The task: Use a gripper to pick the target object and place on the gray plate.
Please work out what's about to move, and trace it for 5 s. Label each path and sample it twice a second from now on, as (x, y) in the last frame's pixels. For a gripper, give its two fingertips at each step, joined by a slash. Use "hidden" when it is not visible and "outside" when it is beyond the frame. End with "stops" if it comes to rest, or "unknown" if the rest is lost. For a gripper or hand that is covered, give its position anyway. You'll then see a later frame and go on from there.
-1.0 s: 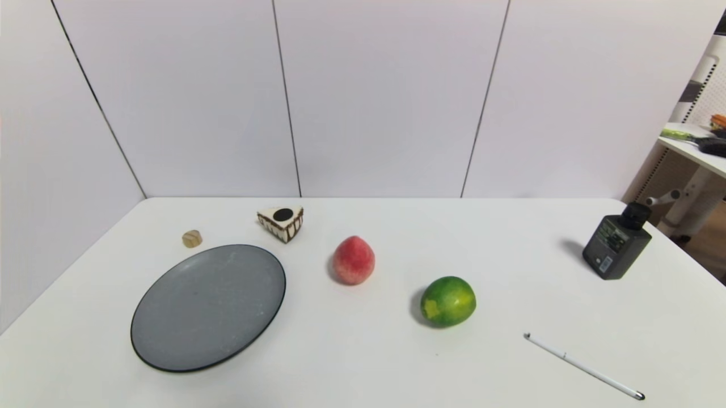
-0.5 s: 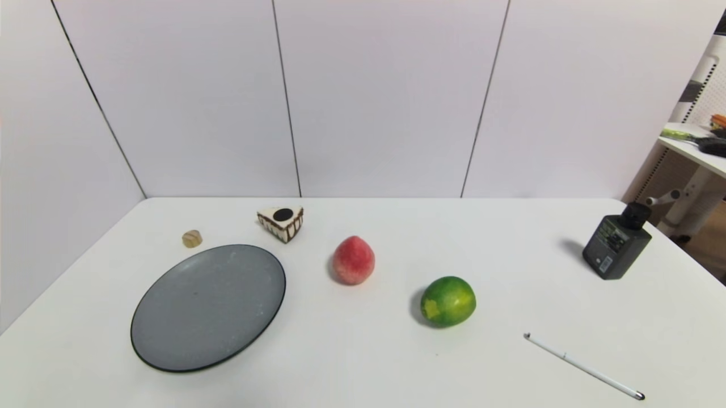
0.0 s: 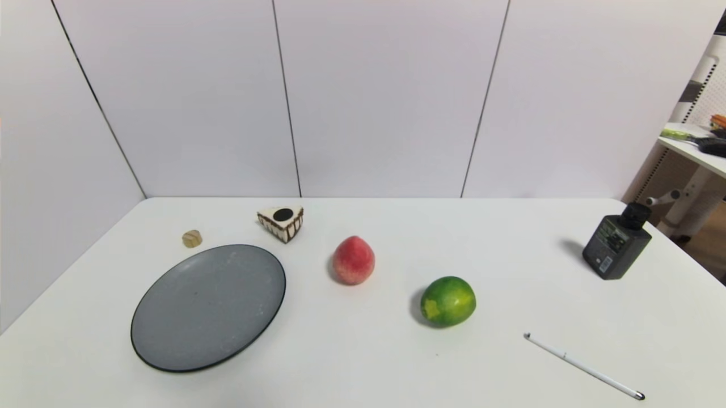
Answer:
small tan walnut: (192, 238) (192, 238) (192, 238) (192, 238) (192, 238) (192, 238) (192, 238) (191, 236) (180, 228) (170, 220) (184, 244)
black robot gripper: outside (23, 348)/(20, 342) (70, 131)/(69, 125) (166, 161)/(163, 157) (203, 208)/(188, 205) (211, 236)/(183, 232) (211, 242)/(184, 238) (205, 237)/(186, 235) (195, 228)/(176, 227) (185, 220)/(166, 218) (200, 243)/(179, 242)

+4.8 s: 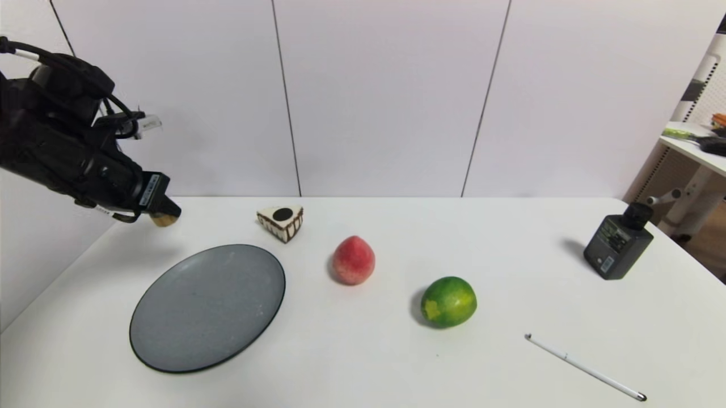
small tan walnut: (163, 215) (211, 284) (216, 299) (219, 306) stops
black robot gripper: (179, 214)/(160, 213) (227, 282)/(205, 281) (229, 298)/(208, 295) (236, 292)/(208, 288) (197, 214)/(184, 210) outside outside outside outside outside outside

